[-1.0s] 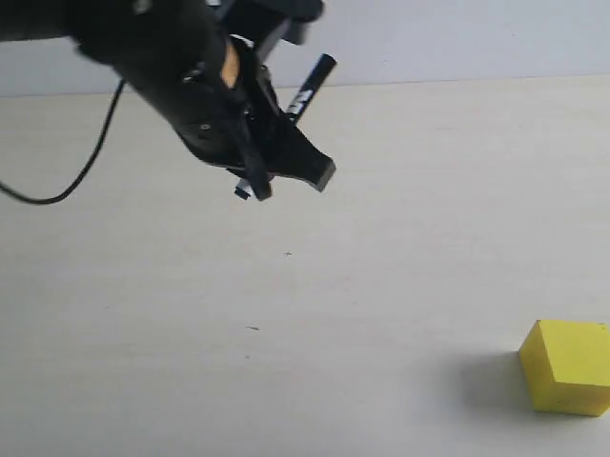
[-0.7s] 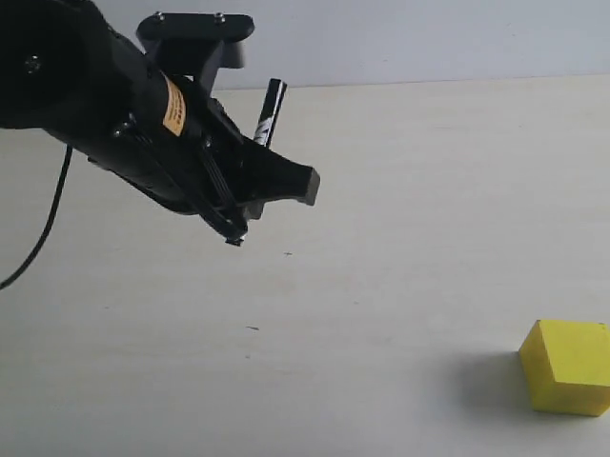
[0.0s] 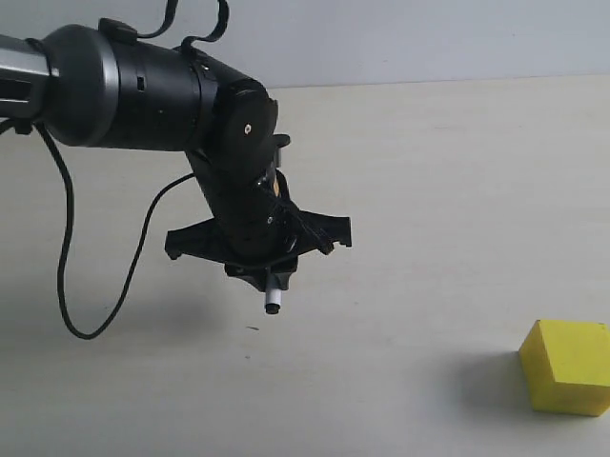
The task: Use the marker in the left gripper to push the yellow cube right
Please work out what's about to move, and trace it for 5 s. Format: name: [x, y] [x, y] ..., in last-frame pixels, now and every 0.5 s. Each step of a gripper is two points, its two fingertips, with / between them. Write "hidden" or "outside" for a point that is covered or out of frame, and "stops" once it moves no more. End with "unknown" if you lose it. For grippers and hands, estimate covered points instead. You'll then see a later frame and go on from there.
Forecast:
black and white marker: [274, 256] [286, 266] [287, 267] [278, 284] [282, 288] stops
robot's left gripper: [267, 287]/[287, 286] [281, 297]/[300, 296] [281, 298]/[301, 297] [272, 316]/[292, 316] [273, 318]/[297, 317] [258, 298]/[283, 297] [278, 203]/[279, 204] [225, 237]/[225, 238] [201, 203]/[202, 203] outside outside

